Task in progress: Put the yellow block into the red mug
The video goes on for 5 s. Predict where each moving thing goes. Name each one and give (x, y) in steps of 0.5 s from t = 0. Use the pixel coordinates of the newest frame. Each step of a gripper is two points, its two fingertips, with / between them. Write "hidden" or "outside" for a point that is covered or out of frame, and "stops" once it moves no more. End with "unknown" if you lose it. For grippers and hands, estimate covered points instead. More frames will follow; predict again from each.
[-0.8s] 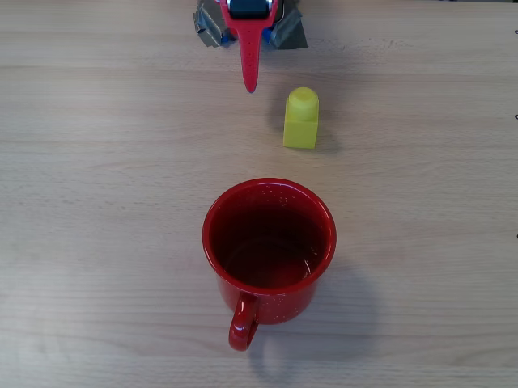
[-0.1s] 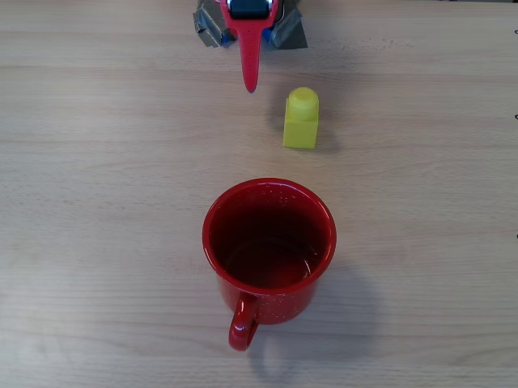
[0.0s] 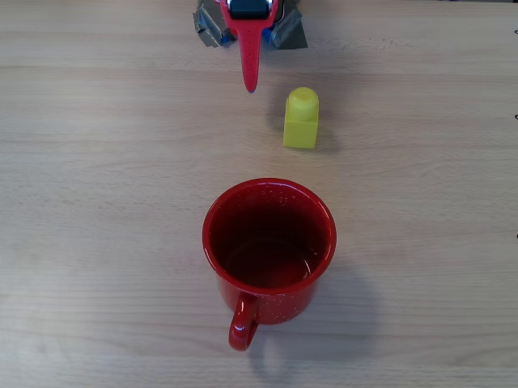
yellow block: (301, 119) (301, 119) (301, 119) (301, 119) (301, 119) (301, 119) (301, 119) (299, 121) (297, 109) (294, 86) (278, 55)
red and blue gripper: (251, 91)/(251, 92) (258, 80)/(258, 82) (273, 67)/(272, 68) (306, 58)/(304, 54) (306, 99)/(304, 80) (303, 132)/(302, 98) (295, 154)/(298, 111) (294, 146)/(297, 118) (297, 132)/(297, 110) (295, 110)/(293, 91) (279, 82)/(277, 69)

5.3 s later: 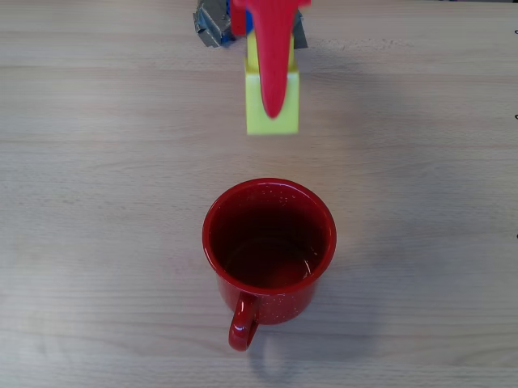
yellow block: (272, 86) (280, 146) (261, 188) (268, 225) (273, 254) stops
red and blue gripper: (273, 116)/(272, 100) (281, 175)/(279, 155) (261, 218)/(261, 196) (262, 241)/(261, 206) (263, 257)/(262, 214) (261, 227)/(261, 200) (256, 140)/(256, 133) (247, 86)/(248, 84) (239, 33)/(240, 35) (241, 40)/(241, 44) (251, 75)/(251, 77)

